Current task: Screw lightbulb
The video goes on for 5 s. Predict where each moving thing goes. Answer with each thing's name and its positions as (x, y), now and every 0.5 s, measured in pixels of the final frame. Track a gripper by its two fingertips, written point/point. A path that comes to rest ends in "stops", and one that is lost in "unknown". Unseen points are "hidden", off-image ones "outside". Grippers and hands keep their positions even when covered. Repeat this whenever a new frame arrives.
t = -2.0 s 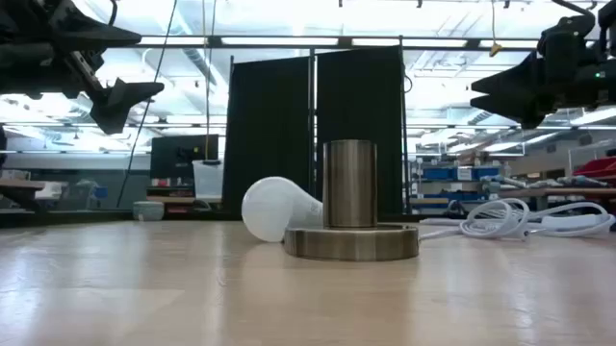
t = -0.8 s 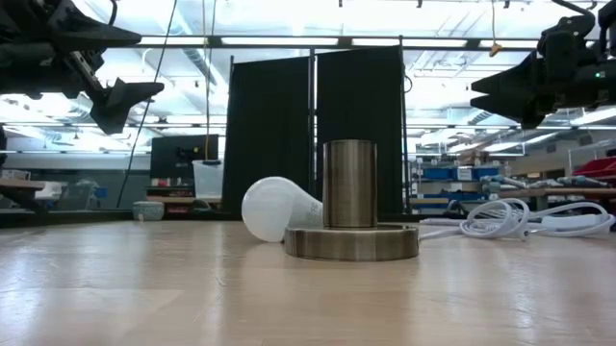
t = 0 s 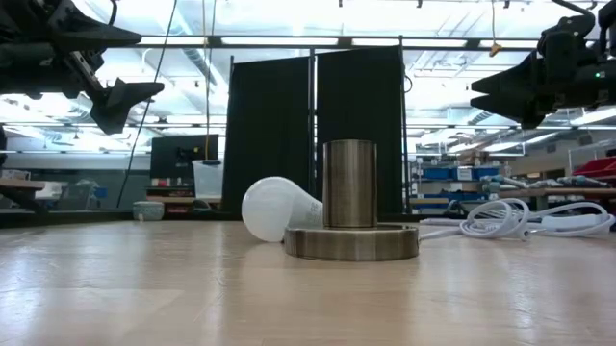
robot's left gripper: (165, 97)/(143, 53) (165, 97)/(143, 53) (165, 97)/(143, 53) (166, 93)/(146, 49) (166, 85)/(146, 40) (167, 85)/(147, 42) (166, 70)/(148, 27) (174, 25)/outside (235, 13)/outside (255, 18)/outside (256, 33)/outside
robot's right gripper: (470, 88)/(470, 103) (470, 88)/(470, 103) (470, 88)/(470, 103) (470, 88)/(470, 103) (470, 88)/(470, 102) (470, 85)/(470, 101) (470, 77)/(470, 95) (462, 78)/(459, 102) (433, 42)/(426, 67) (387, 34)/(381, 56) (340, 43)/(337, 64)

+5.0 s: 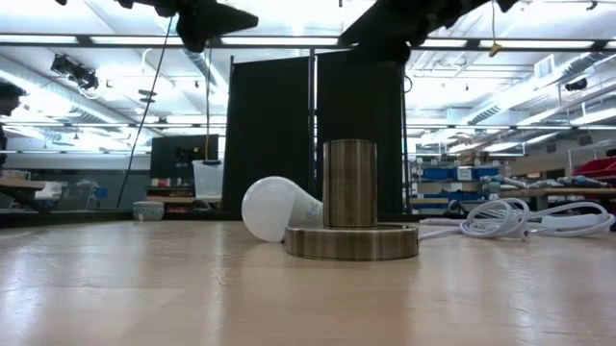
white light bulb: (286, 210) (286, 210) (286, 210) (286, 210) (286, 210) (285, 210) (280, 210) (284, 210) (295, 210) (302, 210) (304, 210)
robot's left gripper: (256, 33)/outside (229, 70)/(215, 32) (226, 78)/(219, 59) (233, 151)/(227, 142) (236, 194)/(234, 189) (243, 208)/(244, 211) (245, 208)/(252, 212) (251, 205)/(261, 205) (267, 208)/(277, 213) (278, 203)/(286, 215) (280, 205)/(282, 217)
robot's right gripper: (340, 43)/(337, 64) (319, 100)/(312, 115) (326, 141)/(314, 152) (347, 160)/(331, 168) (359, 201)/(341, 203) (338, 208)/(324, 208) (326, 207)/(320, 202) (323, 201)/(318, 198) (309, 194)/(308, 192) (306, 191)/(307, 191) (306, 190)/(308, 193)

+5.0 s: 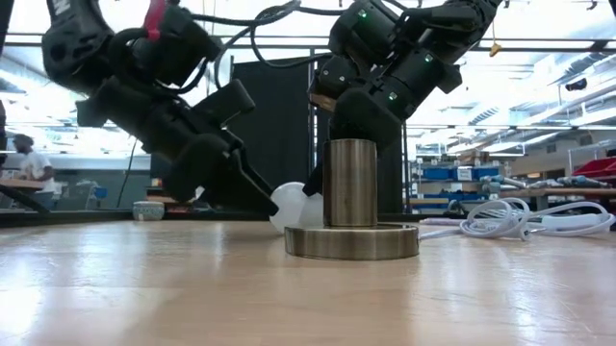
white light bulb: (304, 210) (303, 210) (303, 210) (303, 210) (302, 210) (294, 210) (289, 210) (288, 207) (289, 203) (288, 165) (282, 122)
robot's left gripper: (280, 205)/(282, 217) (281, 199)/(283, 209) (276, 211)/(279, 214) (277, 210)/(280, 214) (278, 211)/(278, 215) (280, 206)/(279, 213) (296, 217)/(298, 234) (297, 219)/(300, 234) (297, 215)/(302, 228) (298, 178)/(296, 182) (294, 144)/(283, 140)
robot's right gripper: (306, 190)/(308, 193) (303, 188)/(307, 192) (322, 203)/(324, 205) (349, 221)/(349, 220) (341, 217)/(341, 215) (335, 214)/(336, 213) (325, 206)/(326, 207) (323, 205)/(324, 206) (330, 123)/(332, 129) (373, 99)/(372, 109) (397, 119)/(395, 144)

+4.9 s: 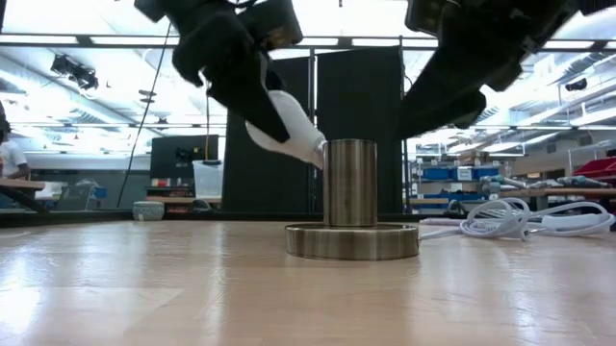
white light bulb: (286, 128) (267, 99) (257, 95) (264, 102) (274, 100) (280, 94) (289, 92) (305, 99) (311, 113) (310, 126) (306, 126)
brushed metal lamp base: (351, 205) (347, 205) (330, 205) (323, 205) (325, 205) (325, 205) (325, 205) (325, 205) (325, 205) (319, 205) (320, 205)
robot's left gripper: (297, 150)/(289, 148) (281, 124)/(260, 115) (267, 124)/(244, 119) (273, 125)/(254, 127) (285, 119)/(268, 118) (288, 119)/(271, 118) (306, 107)/(292, 105) (327, 115)/(312, 113) (329, 129)/(316, 127) (329, 144)/(310, 144) (337, 138)/(314, 138)
robot's right gripper: (399, 118)/(395, 139) (370, 180)/(368, 192) (323, 199)/(338, 201) (321, 156)/(334, 159) (315, 129)/(332, 136) (317, 110)/(332, 121) (314, 109)/(329, 120) (329, 131)/(343, 138) (355, 148)/(368, 152) (352, 144)/(366, 151) (351, 142)/(364, 150)

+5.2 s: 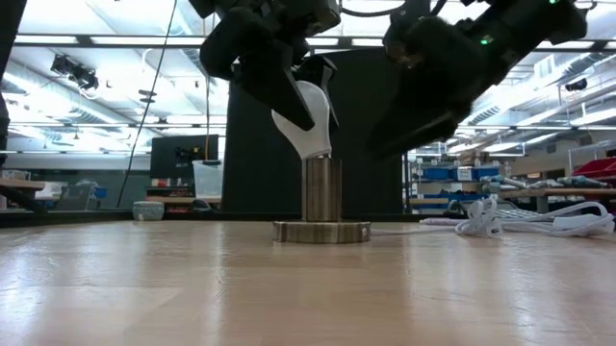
white light bulb: (304, 125) (305, 127) (303, 128) (305, 129) (309, 130) (313, 128) (306, 126) (280, 127) (262, 127) (261, 122) (264, 118)
brushed metal lamp base: (321, 205) (321, 205) (321, 205) (321, 205) (321, 205) (325, 205) (317, 205) (283, 205) (262, 205) (264, 205) (268, 205)
white power cord with switch: (517, 221) (517, 221) (517, 221) (517, 221) (517, 221) (517, 221) (514, 221) (493, 221) (476, 221) stops
robot's left gripper: (336, 138)/(314, 138) (338, 137)/(315, 139) (331, 133)/(305, 133) (339, 142)/(313, 145) (329, 148)/(301, 153) (332, 150)/(307, 152) (329, 151)/(302, 154) (297, 160)/(266, 160) (277, 166)/(243, 166) (282, 158)/(248, 158) (288, 152)/(252, 158)
robot's right gripper: (367, 149)/(374, 159) (362, 139)/(369, 150) (365, 145)/(373, 155) (364, 190)/(376, 198) (353, 192)/(364, 199) (353, 191)/(364, 199) (347, 180)/(356, 189) (298, 194)/(312, 200) (284, 182)/(299, 187) (286, 188)/(301, 191) (293, 185)/(308, 188)

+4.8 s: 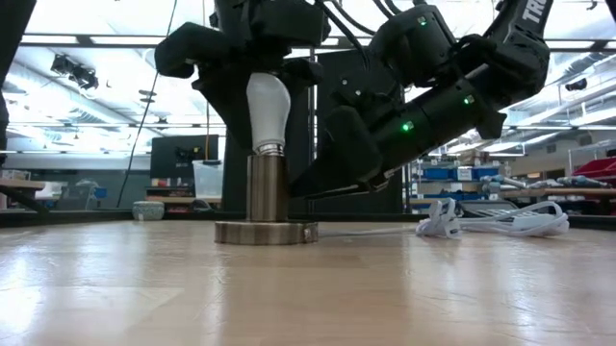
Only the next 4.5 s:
robot's left gripper: (287, 154)/(253, 159) (299, 147)/(262, 154) (300, 146)/(261, 154) (306, 144)/(258, 152) (297, 146)/(251, 152) (296, 150)/(251, 152) (285, 154)/(238, 152) (285, 156)/(238, 153) (276, 143)/(230, 140) (250, 148)/(205, 147)
robot's right gripper: (289, 192)/(305, 194) (319, 173)/(330, 173) (325, 155)/(334, 162) (326, 153)/(335, 161) (326, 153)/(335, 161) (325, 153)/(335, 161) (325, 153)/(335, 161) (327, 157)/(337, 165) stops

